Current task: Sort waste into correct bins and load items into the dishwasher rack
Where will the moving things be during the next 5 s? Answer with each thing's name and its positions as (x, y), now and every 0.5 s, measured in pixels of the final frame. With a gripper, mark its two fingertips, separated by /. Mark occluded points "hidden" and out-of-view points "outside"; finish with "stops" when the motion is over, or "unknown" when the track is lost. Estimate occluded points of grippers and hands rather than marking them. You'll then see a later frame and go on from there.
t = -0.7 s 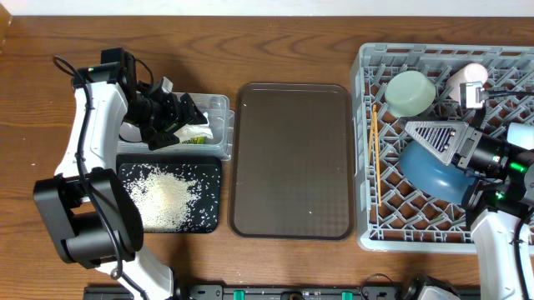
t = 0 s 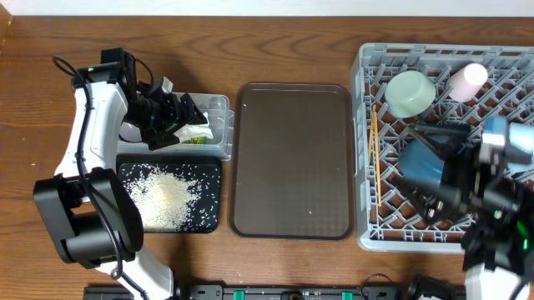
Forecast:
robot's right gripper: (395, 181)/(409, 132) (395, 181)/(419, 147) (418, 174)/(451, 156) (427, 170)/(477, 162) (397, 166)/(449, 161) (439, 161)/(489, 179) (436, 167)/(481, 187) (424, 165)/(468, 181) (406, 167)/(453, 174) stops

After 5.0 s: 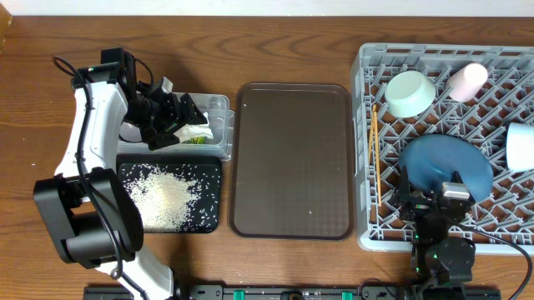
robot's left gripper: (181, 138)/(206, 121) (181, 138)/(206, 121) (173, 127)/(201, 111) (157, 123)/(192, 114) (147, 143)/(188, 144) (166, 191)/(204, 193) (179, 184)/(215, 194) (182, 162)/(219, 180) (163, 162)/(202, 168) (160, 169)/(199, 172) (166, 168)/(206, 174)

